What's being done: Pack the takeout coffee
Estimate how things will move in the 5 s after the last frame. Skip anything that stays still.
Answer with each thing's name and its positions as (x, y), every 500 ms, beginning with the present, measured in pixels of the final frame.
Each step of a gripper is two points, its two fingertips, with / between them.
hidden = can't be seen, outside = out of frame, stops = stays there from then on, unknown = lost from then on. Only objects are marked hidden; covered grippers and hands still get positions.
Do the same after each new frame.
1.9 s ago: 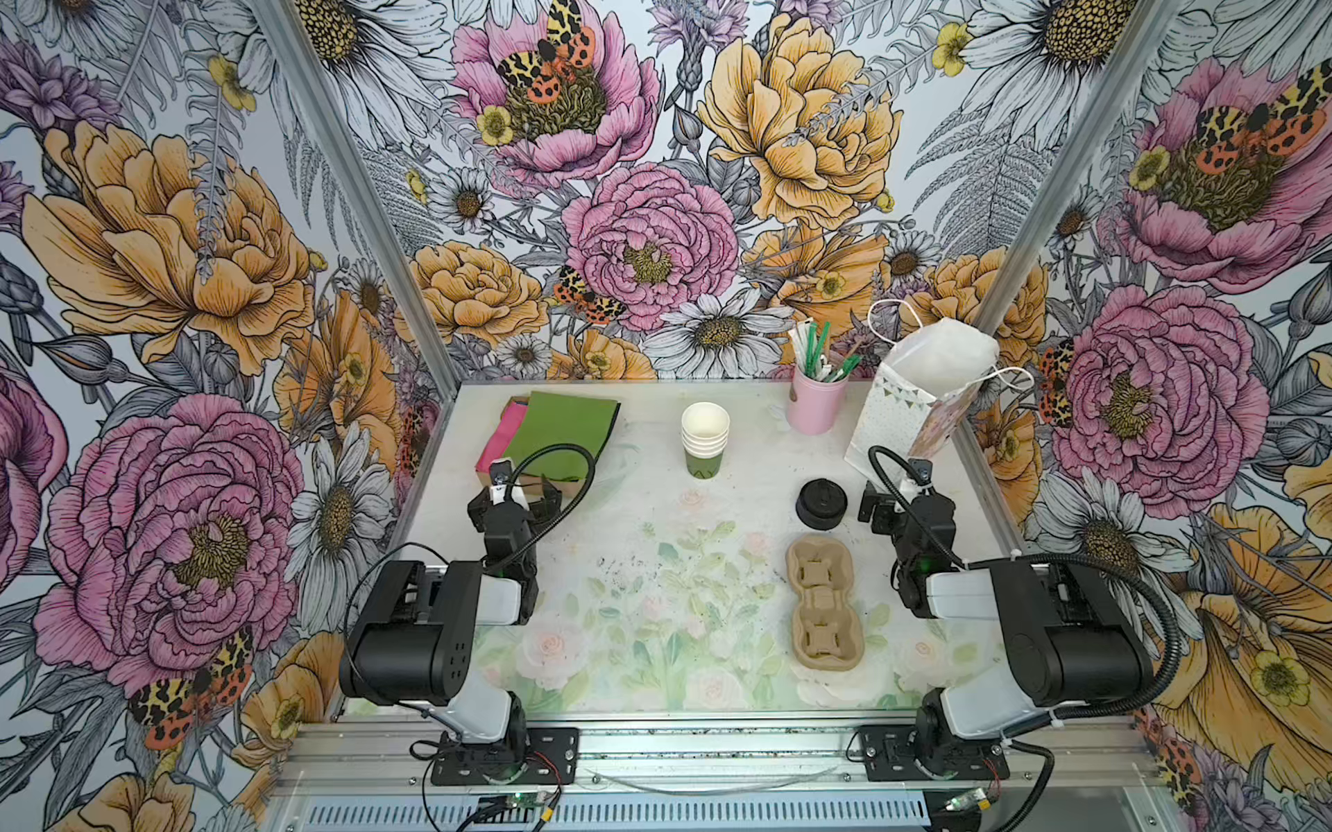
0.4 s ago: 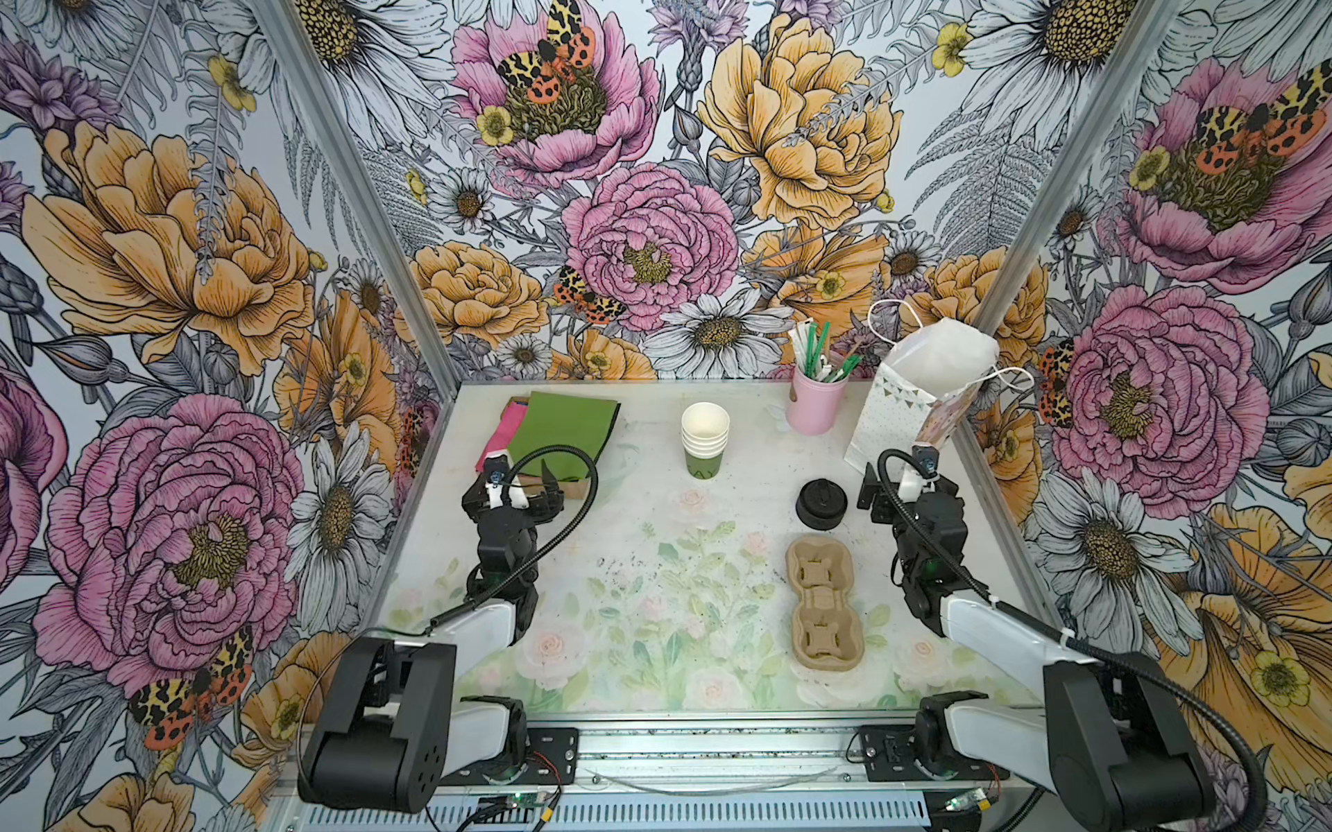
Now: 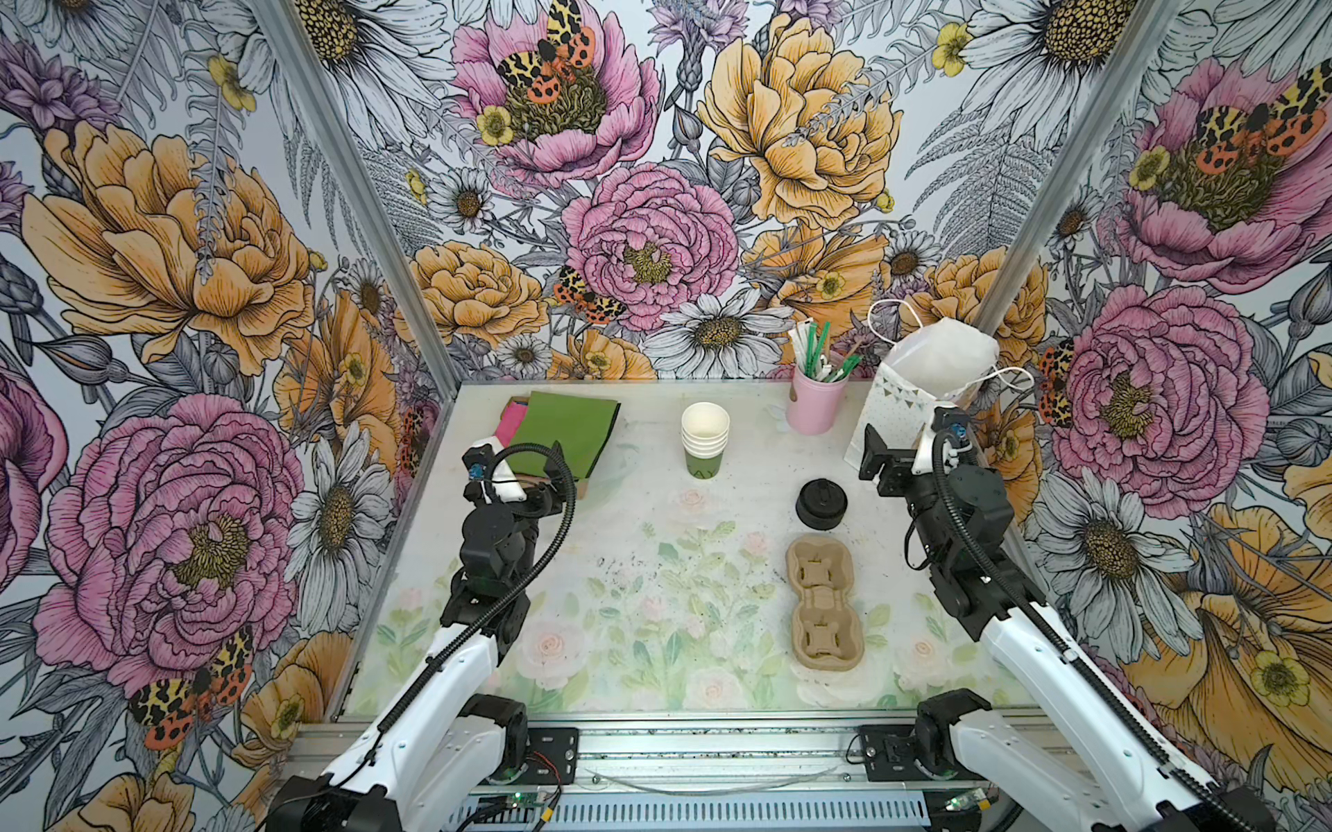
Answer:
robot's left gripper: (502, 458)/(558, 445) (604, 467)/(654, 475) (611, 468)/(661, 490) (602, 470)/(653, 495) (601, 473)/(652, 497) (597, 472)/(649, 496) (597, 472)/(649, 496) (595, 471)/(647, 495) (611, 458)/(662, 468) stops
robot's right gripper: (867, 428)/(931, 430) (758, 415)/(808, 404) (730, 423)/(767, 415) (722, 418)/(745, 415) (720, 413)/(732, 413) (726, 417)/(728, 417) (726, 412)/(728, 412) (723, 409)/(724, 409) (726, 412)/(728, 412) stops

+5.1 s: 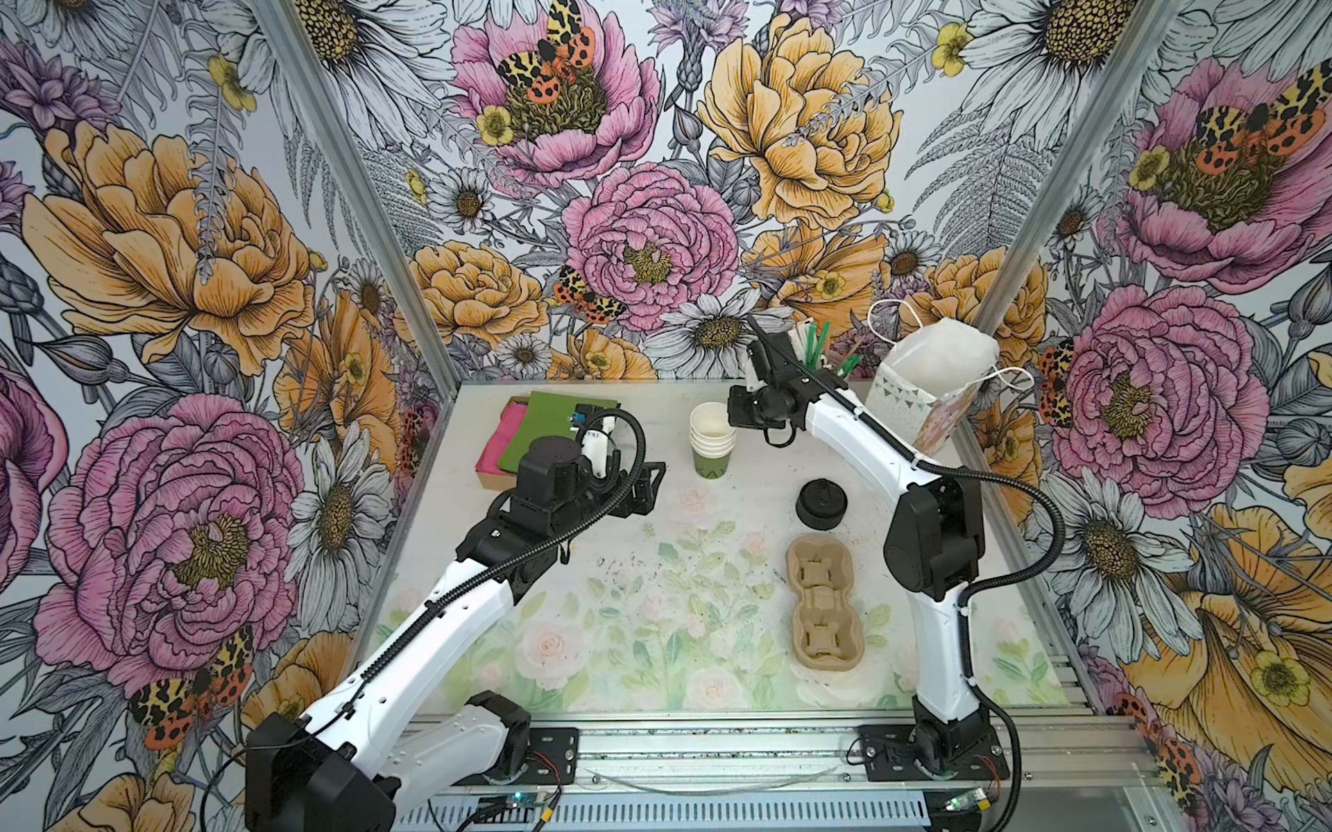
white paper cup: (712, 433) (712, 433) (709, 432) (704, 433) (697, 435) (695, 424) (708, 424) (695, 541) (692, 546) stops
robot's left gripper: (612, 460)/(663, 467) (612, 461)/(663, 468) (613, 463)/(662, 468) (614, 461)/(662, 463) (624, 466)/(657, 456) (625, 464)/(659, 453) (592, 455)/(638, 454) (584, 469)/(633, 479) stops
robot's right gripper: (730, 414)/(737, 414) (731, 417)/(735, 417) (731, 418)/(733, 418) (731, 410)/(733, 410) (719, 425)/(721, 426) (719, 408)/(721, 408) (735, 406)/(737, 406) (713, 520)/(715, 520) (709, 527)/(711, 527) (708, 534)/(712, 532) (715, 523)/(745, 512)

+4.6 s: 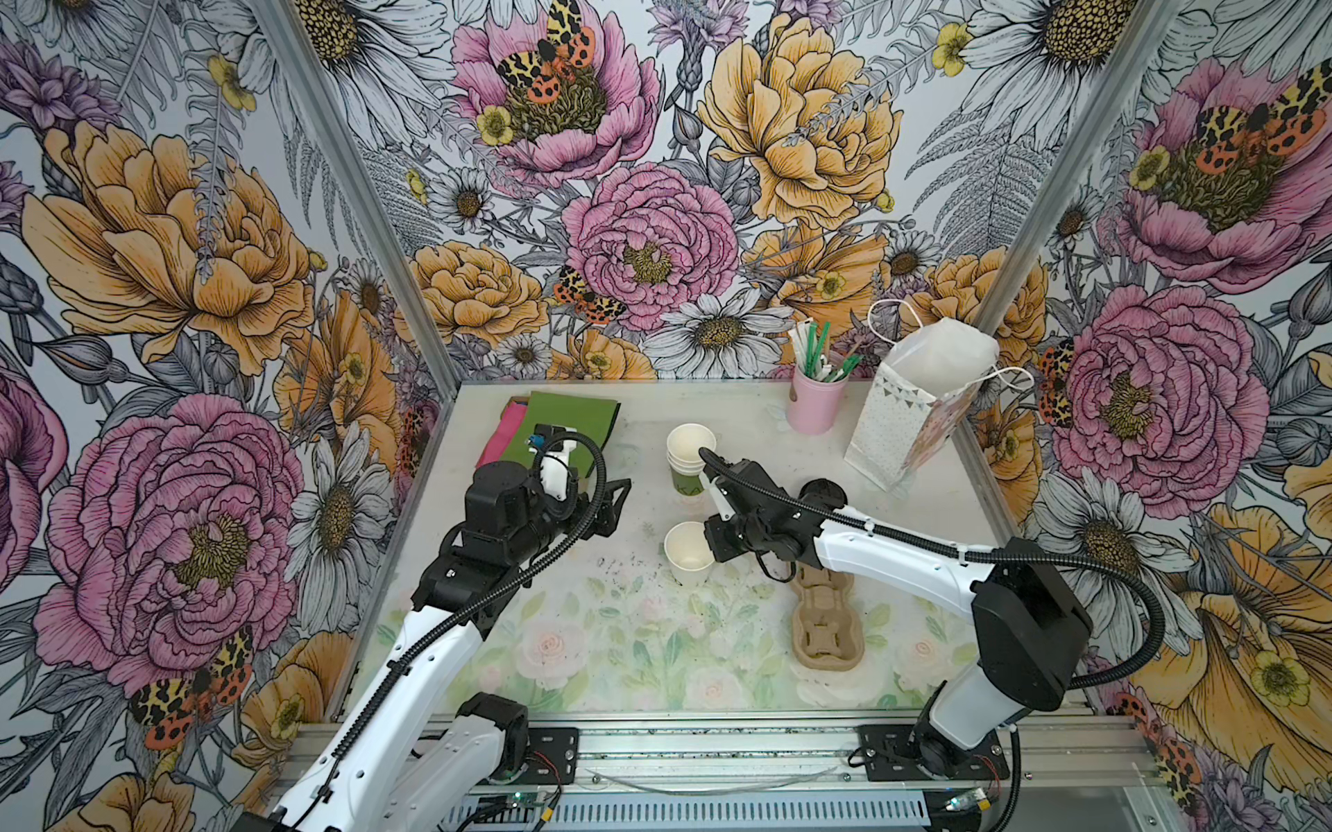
black cup lid: (822, 499) (822, 499) (822, 499) (822, 499) (822, 499) (822, 499) (822, 499) (826, 497) (826, 497) (828, 484) (798, 473)
robot's right gripper: (706, 535)/(714, 532) (734, 505)/(770, 495) (790, 492)/(842, 488) (798, 493)/(844, 491) (805, 497)/(844, 495) (810, 484)/(856, 483) (808, 492)/(855, 493) (811, 497)/(849, 500) (811, 498)/(846, 500) (818, 477)/(852, 480) (807, 479)/(841, 481)

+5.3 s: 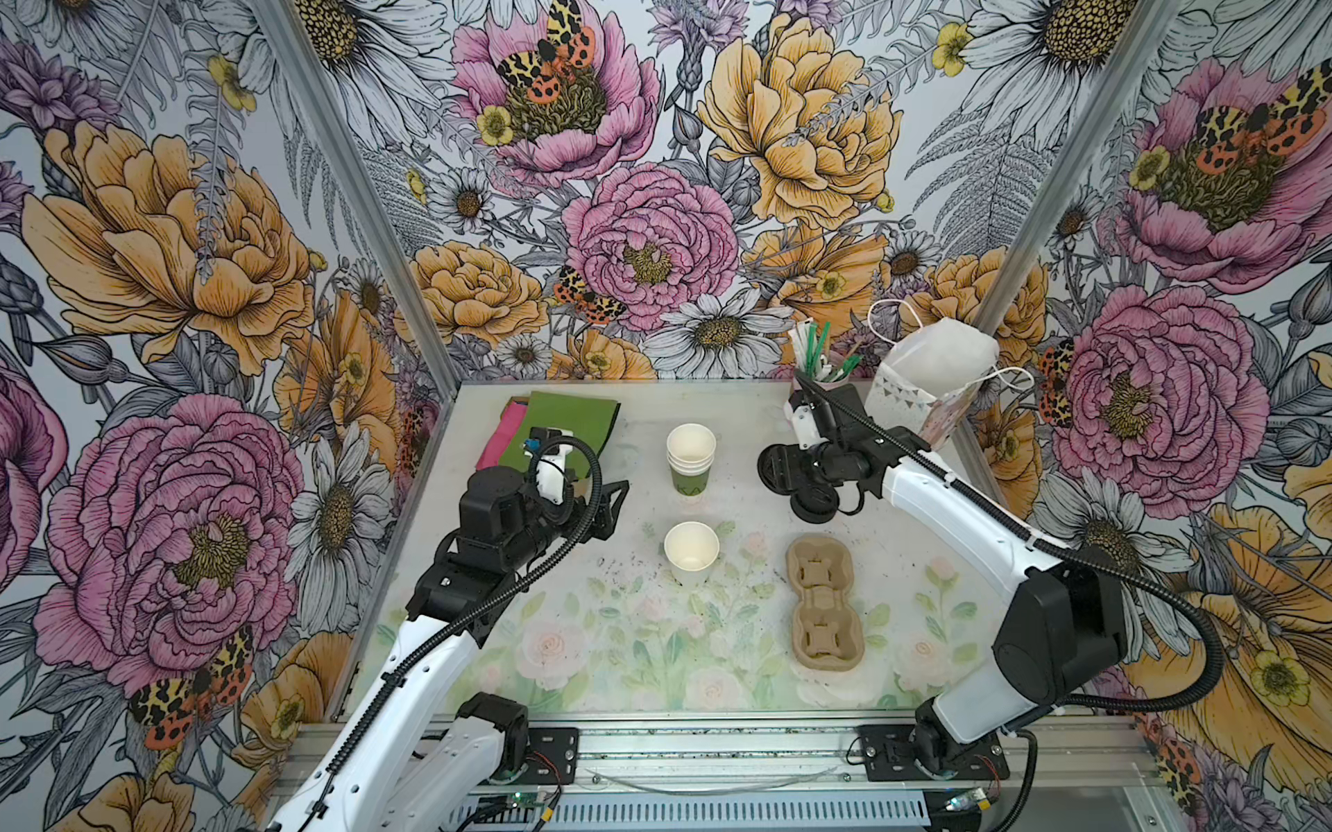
black cup lid: (778, 468) (730, 513) (696, 543) (694, 545) (692, 546) stops
robot's right gripper: (767, 471)/(801, 467) (692, 516)/(722, 495) (682, 549)/(709, 523) (683, 555)/(708, 527) (680, 557)/(706, 529) (681, 557)/(706, 529) (682, 560)/(707, 532) (681, 564)/(707, 538) (680, 566)/(706, 540) stops

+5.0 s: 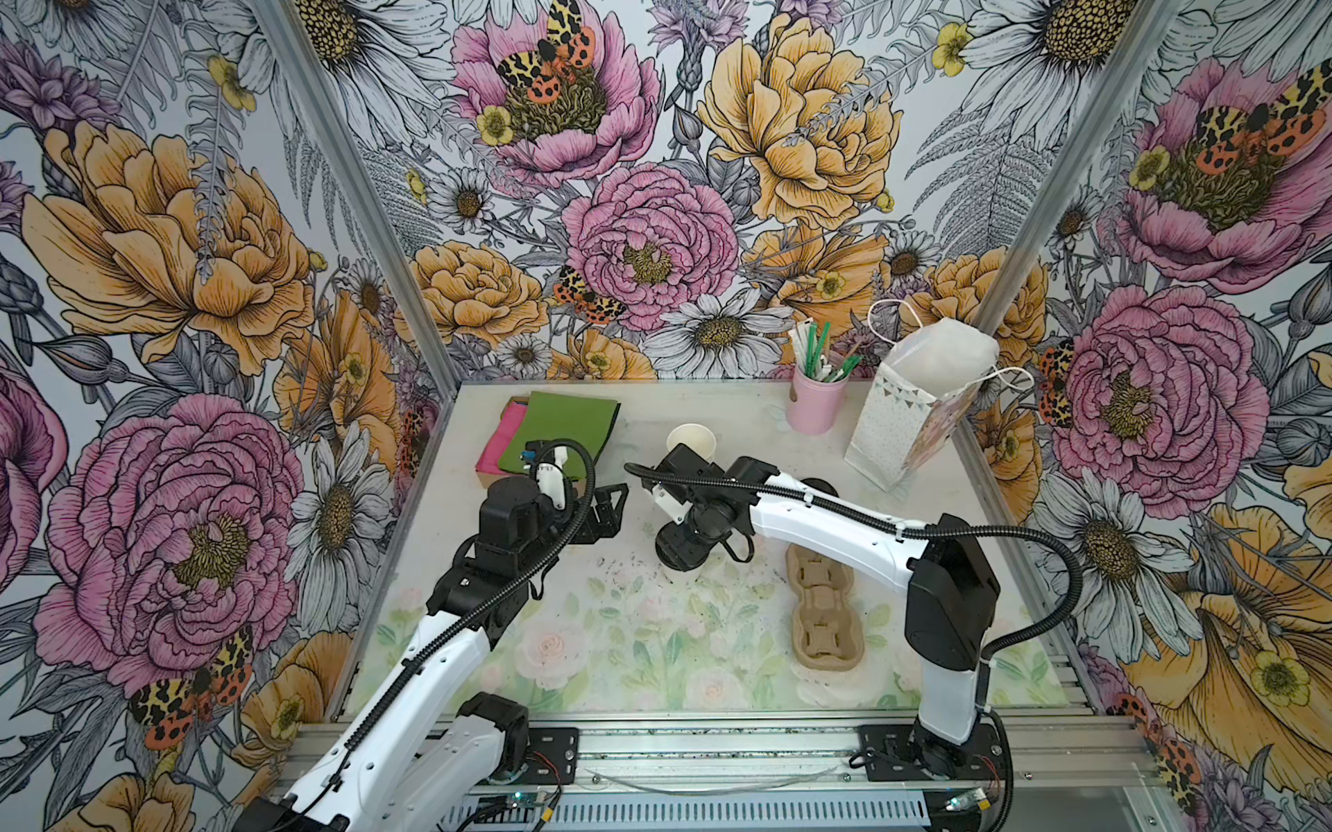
robot's left gripper: (578, 492)/(626, 489) (578, 492)/(626, 489) (578, 492)/(626, 489) (578, 491)/(625, 488) (578, 493)/(625, 490) (578, 494)/(625, 491) (578, 493)/(625, 490) (619, 510)/(662, 511) (644, 527)/(678, 526) (649, 538)/(677, 536) (652, 542)/(674, 539)
robot's right gripper: (671, 560)/(698, 535) (669, 558)/(696, 532) (666, 558)/(697, 531) (663, 557)/(695, 531) (658, 554)/(692, 527) (654, 547)/(691, 519) (657, 534)/(696, 508) (690, 525)/(736, 499) (691, 532)/(738, 509) (691, 538)/(737, 515) (690, 540)/(736, 520)

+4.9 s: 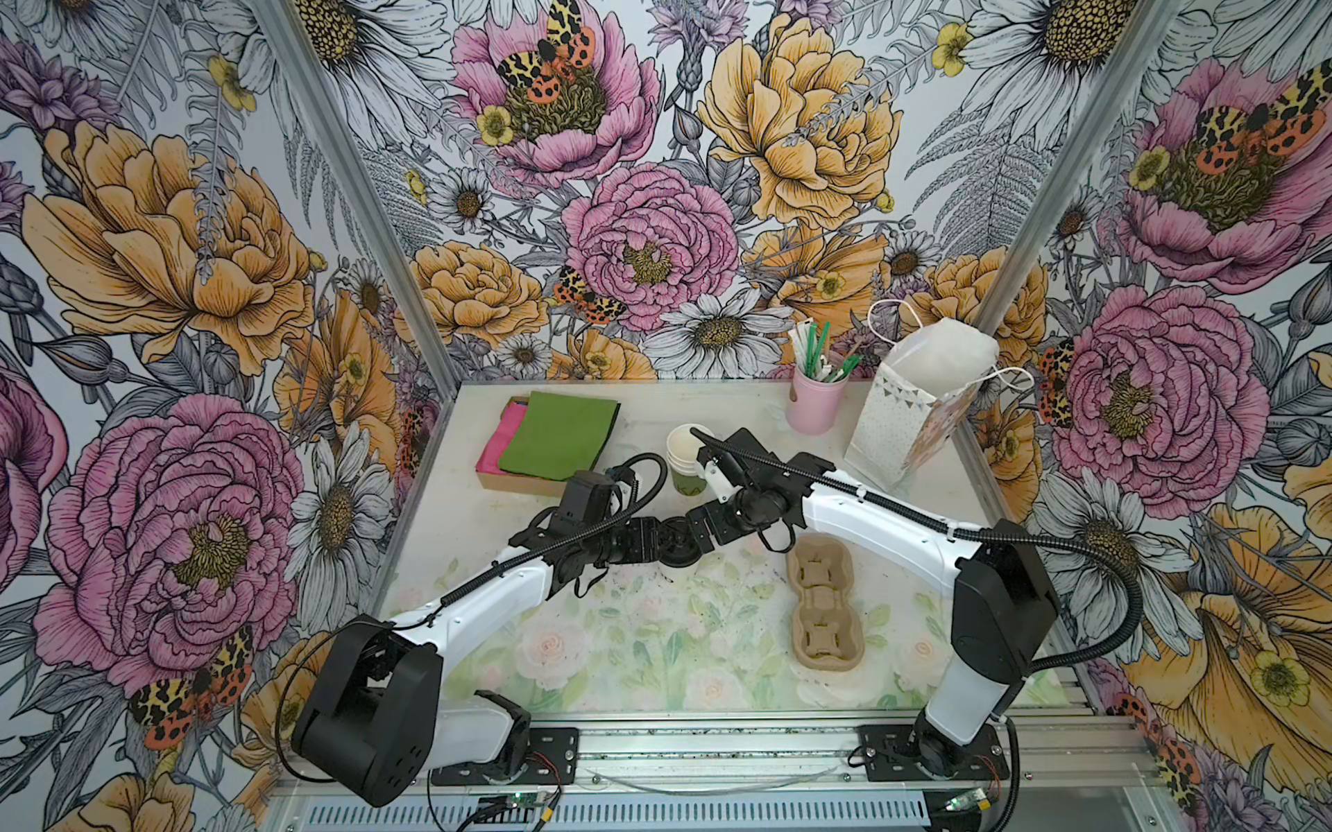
robot's right gripper: (690, 540)/(736, 519) (690, 541)/(736, 525) (683, 535)/(729, 518) (675, 512)/(721, 494) (678, 512)/(723, 495) (677, 550)/(718, 522) (672, 539)/(712, 507) stops

